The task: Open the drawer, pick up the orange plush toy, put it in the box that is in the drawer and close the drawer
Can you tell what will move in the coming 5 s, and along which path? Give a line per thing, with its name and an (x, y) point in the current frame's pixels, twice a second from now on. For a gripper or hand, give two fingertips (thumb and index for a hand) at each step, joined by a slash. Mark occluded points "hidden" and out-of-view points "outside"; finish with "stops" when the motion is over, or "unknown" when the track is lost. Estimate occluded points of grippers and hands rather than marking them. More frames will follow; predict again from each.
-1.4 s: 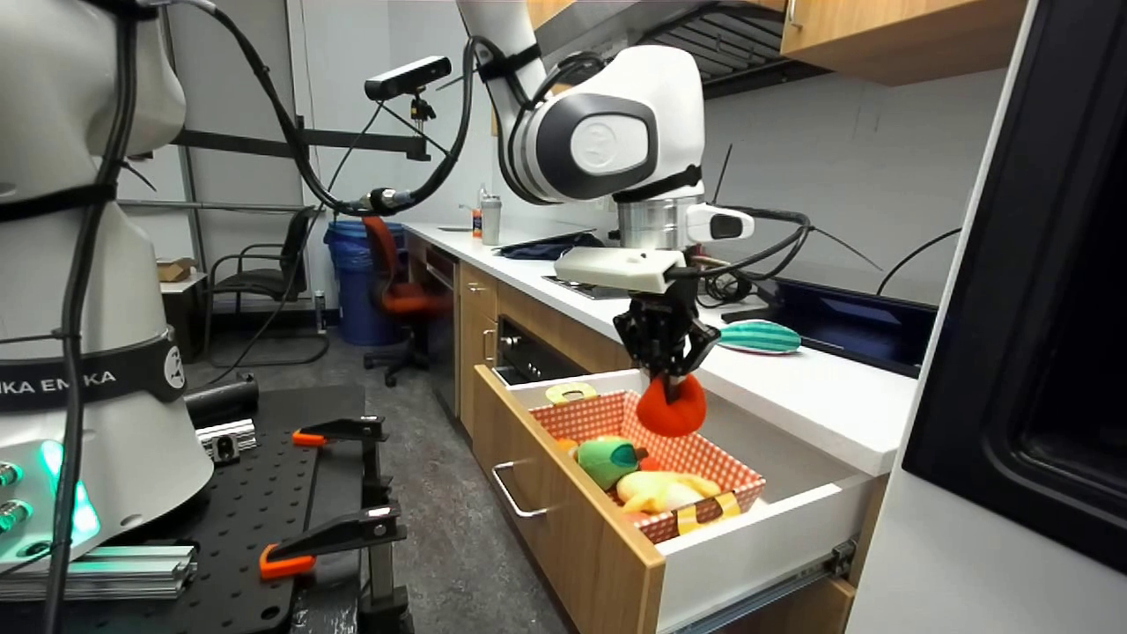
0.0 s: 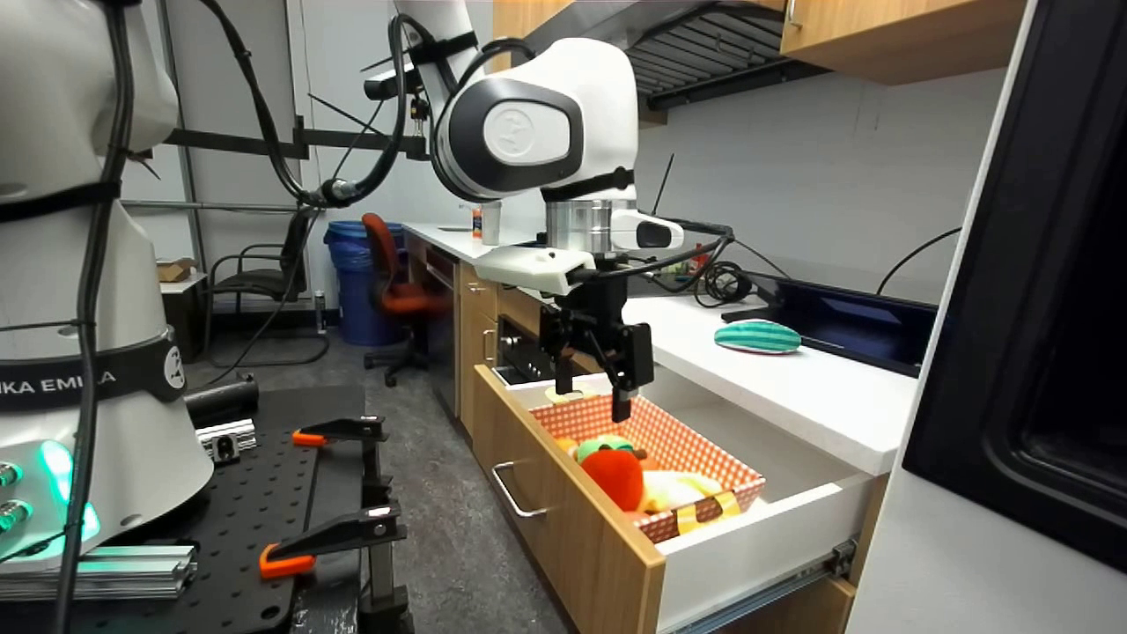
orange plush toy: (611, 479) (611, 479) (611, 479) (611, 479) (611, 479) (611, 479) (618, 477) (628, 474) (638, 471) (662, 464) (697, 454)
wooden drawer with metal handle: (648, 497) (648, 497) (648, 497) (648, 497) (648, 497) (648, 497) (651, 495) (656, 494) (661, 492) (672, 487) (689, 481)
red checkered box: (645, 465) (645, 465) (645, 465) (645, 465) (645, 465) (645, 465) (651, 463) (662, 461) (672, 459) (695, 452) (728, 444)
gripper: (620, 418)/(567, 394) (593, 407)/(544, 383) (589, 402)/(558, 387) (558, 408)/(556, 407) (533, 427)/(533, 426) (520, 455)/(520, 454) (543, 476)/(543, 476) (563, 495)/(563, 494) (580, 484)/(580, 484) (608, 461)/(607, 461) (648, 450)/(648, 450)

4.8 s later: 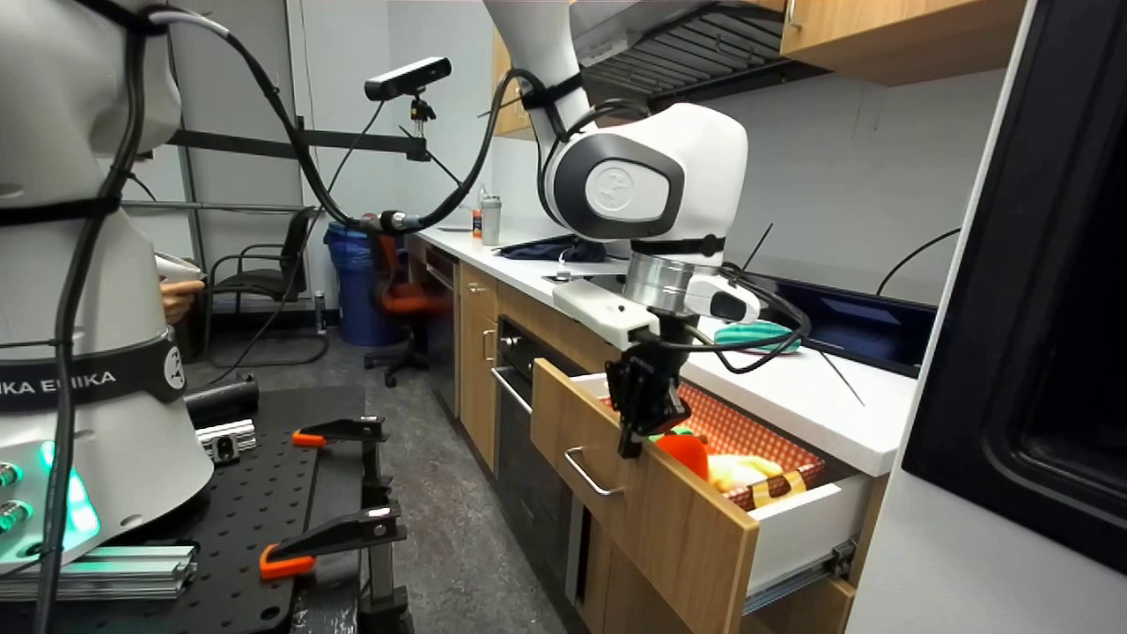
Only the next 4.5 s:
orange plush toy: (680, 460) (720, 447) hidden hidden hidden hidden hidden hidden hidden hidden
wooden drawer with metal handle: (680, 484) (703, 475) (726, 466) stops
red checkered box: (711, 447) (750, 439) hidden hidden hidden hidden hidden hidden hidden hidden
human hand: (173, 268)/(203, 285) (193, 277)/(234, 296) (162, 266)/(188, 278) outside outside outside outside outside outside outside
gripper: (629, 455)/(628, 455) (680, 446)/(680, 446) (715, 449)/(715, 449) (672, 454)/(671, 454) (606, 413)/(606, 413) (568, 360)/(567, 359) (566, 312)/(566, 312) (588, 293)/(571, 288) (612, 281)/(567, 270) (630, 271)/(581, 260)

